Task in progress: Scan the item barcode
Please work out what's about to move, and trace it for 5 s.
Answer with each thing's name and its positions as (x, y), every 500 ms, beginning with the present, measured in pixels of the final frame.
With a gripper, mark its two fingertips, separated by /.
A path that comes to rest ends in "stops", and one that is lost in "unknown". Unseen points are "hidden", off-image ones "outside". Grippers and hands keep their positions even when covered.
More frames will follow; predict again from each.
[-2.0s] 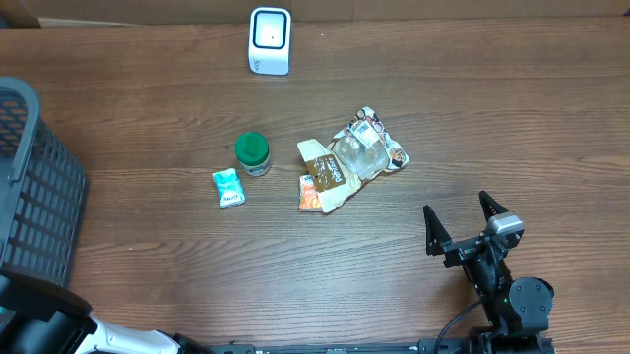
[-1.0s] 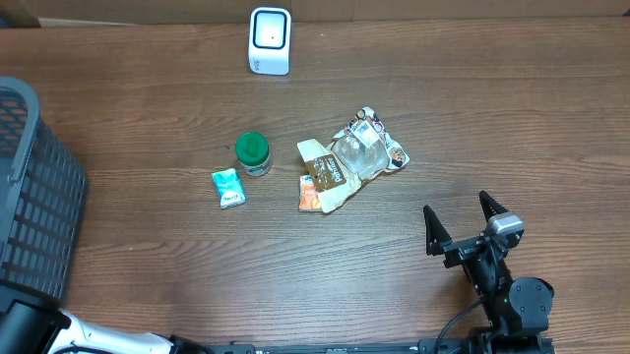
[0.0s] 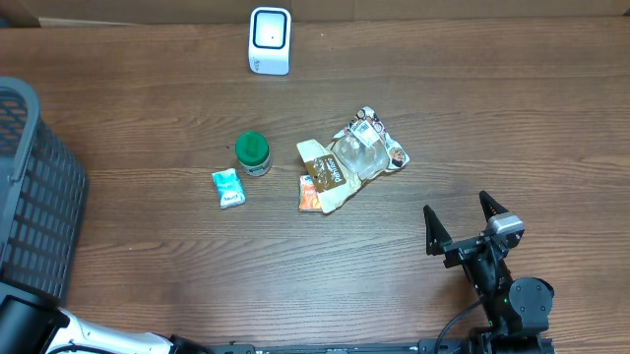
teal wipes pack: hidden hidden hidden hidden hidden hidden (251, 170) (271, 190) (274, 195) (276, 200) (277, 206)
robot's left gripper: outside outside outside outside outside (123, 101)/(131, 95) (254, 185)/(262, 184) (266, 196)/(274, 195) (265, 203)/(277, 202) (266, 194)/(289, 192) (255, 159)/(292, 158)

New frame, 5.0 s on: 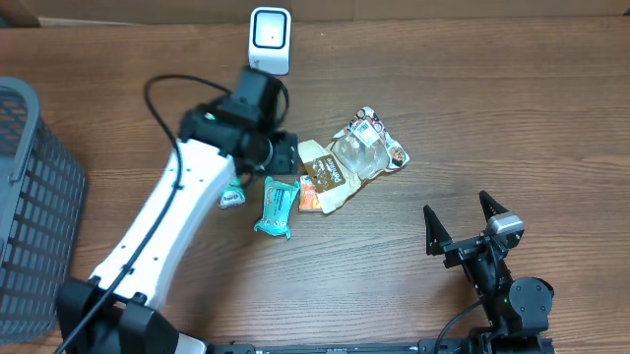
robot's left gripper: (255, 159)/(292, 158) (170, 131)/(220, 124) (155, 132)/(205, 124) (108, 135)/(162, 123) (114, 142)/(165, 130) stops
robot's right gripper: (428, 209)/(477, 193) (428, 209)/(477, 193) (428, 209)/(477, 193) (428, 209)/(477, 193) (428, 209)/(477, 193) (428, 209)/(477, 193) (428, 209)/(477, 193) (428, 209)/(477, 193) (428, 208)/(477, 193) (422, 212)/(470, 193) (413, 203)/(455, 178)

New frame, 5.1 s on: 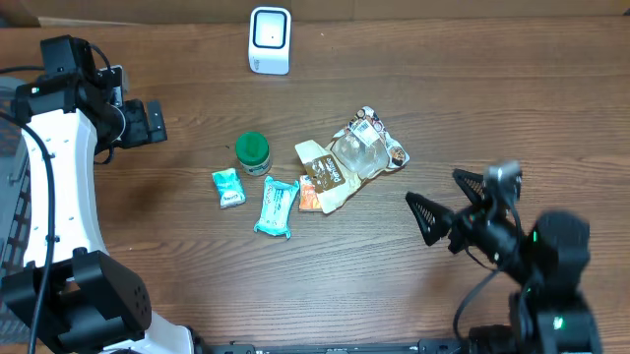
beige and brown snack pouch: (352, 160) (352, 160) (352, 160) (351, 160) (348, 160) (341, 157) (335, 161) (328, 170) (346, 168) stops
small orange packet: (311, 194) (311, 194) (311, 194) (311, 194) (311, 194) (311, 194) (310, 200) (308, 210) stops
robot's right gripper: (409, 196)/(449, 173) (392, 171)/(425, 169) (382, 168)/(407, 177) (361, 175)/(385, 193) (360, 169)/(379, 187) (352, 152)/(369, 167) (352, 170)/(357, 173) (344, 167)/(344, 167) (362, 161)/(366, 160) (359, 157)/(387, 153) (397, 142)/(429, 152)

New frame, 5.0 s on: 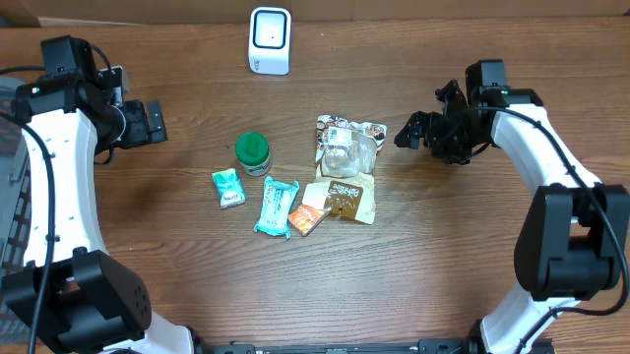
beige and brown snack pouch: (345, 169) (345, 169) (344, 169) (336, 169) (331, 166) (331, 162) (332, 158) (335, 163) (338, 169) (340, 173) (338, 175)
robot's right gripper: (397, 142)/(429, 152) (377, 152)/(402, 166) (345, 153)/(370, 168) (336, 154)/(356, 169) (334, 153)/(351, 165) (340, 169)/(340, 169) (346, 151)/(346, 151) (351, 169)/(351, 169) stops

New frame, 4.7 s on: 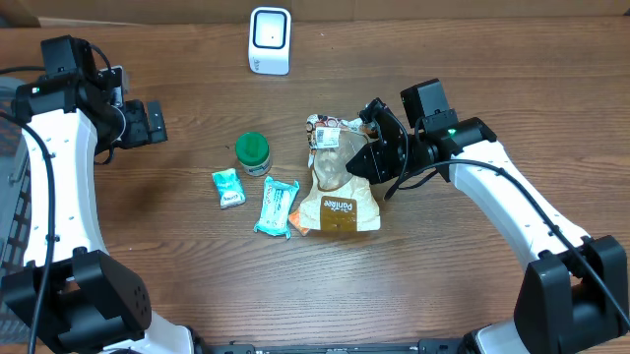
beige and brown snack pouch: (340, 174) (337, 176) (337, 71) (325, 33) (313, 30) (303, 33) (304, 34) (340, 44) (425, 113) (429, 159) (436, 175)
robot's right gripper: (350, 169)/(350, 169) (348, 170)/(348, 170) (346, 75)/(346, 75) (315, 15)/(315, 15) (299, 28)/(299, 28) (289, 32)/(289, 32) (292, 32)/(292, 32) (323, 29)/(323, 29) (429, 91)/(429, 91) (434, 138)/(435, 138) (423, 142)/(460, 152)

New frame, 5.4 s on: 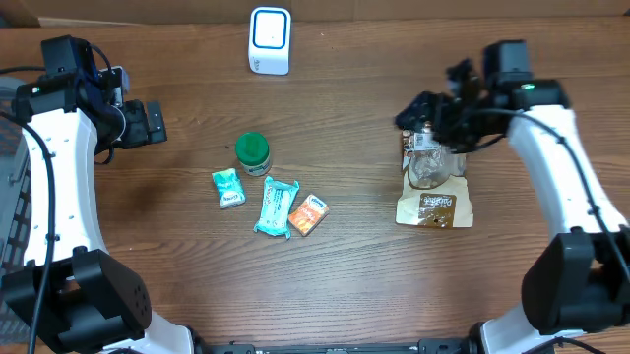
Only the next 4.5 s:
small orange packet: (308, 214) (308, 214) hidden hidden (308, 214) (307, 213) (306, 210) (305, 209) (303, 209) (321, 188)
robot's right gripper: (396, 124)/(427, 136) (325, 187)/(345, 191) (302, 206)/(313, 208) (299, 234)/(306, 235) (318, 214)/(328, 218) (320, 211)/(321, 212) (323, 181)/(323, 181) (312, 201)/(327, 204) (309, 221)/(314, 223) (327, 198)/(327, 198)

